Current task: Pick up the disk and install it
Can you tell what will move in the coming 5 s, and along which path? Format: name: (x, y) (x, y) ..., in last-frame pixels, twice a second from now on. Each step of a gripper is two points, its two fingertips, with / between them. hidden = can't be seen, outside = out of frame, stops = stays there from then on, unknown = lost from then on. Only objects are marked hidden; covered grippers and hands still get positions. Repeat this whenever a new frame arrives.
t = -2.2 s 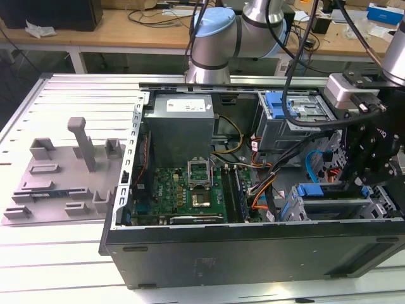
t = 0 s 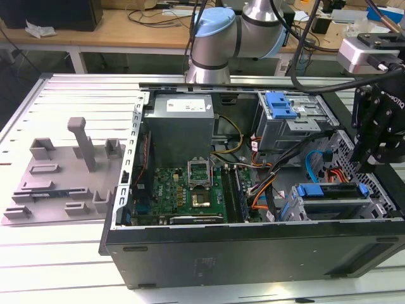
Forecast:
gripper: (357, 160)/(364, 170) (352, 152)/(358, 161) (343, 146)/(349, 154) (337, 147)/(344, 155) (329, 144)/(335, 151) (329, 144)/(335, 150) (327, 147)/(333, 154) (327, 148)/(333, 154) (327, 149)/(333, 155) (326, 151)/(333, 157) (328, 154)/(330, 156)

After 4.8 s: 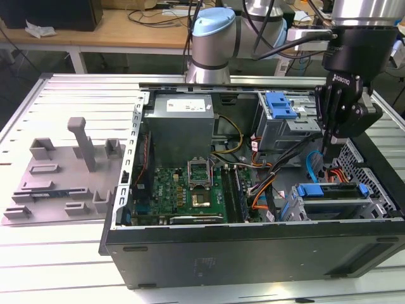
blue SATA cable: (315, 162) (315, 162) (315, 162) (315, 164) (315, 165) (316, 166) (318, 168) (318, 168) stops
gripper: (328, 153)/(331, 156) (328, 154)/(330, 156) (328, 154)/(330, 156) (329, 157)/(330, 159) (329, 159)/(330, 161) (331, 164)/(333, 167) (333, 169)/(335, 172) (334, 173)/(336, 176) (337, 175)/(338, 178) stops

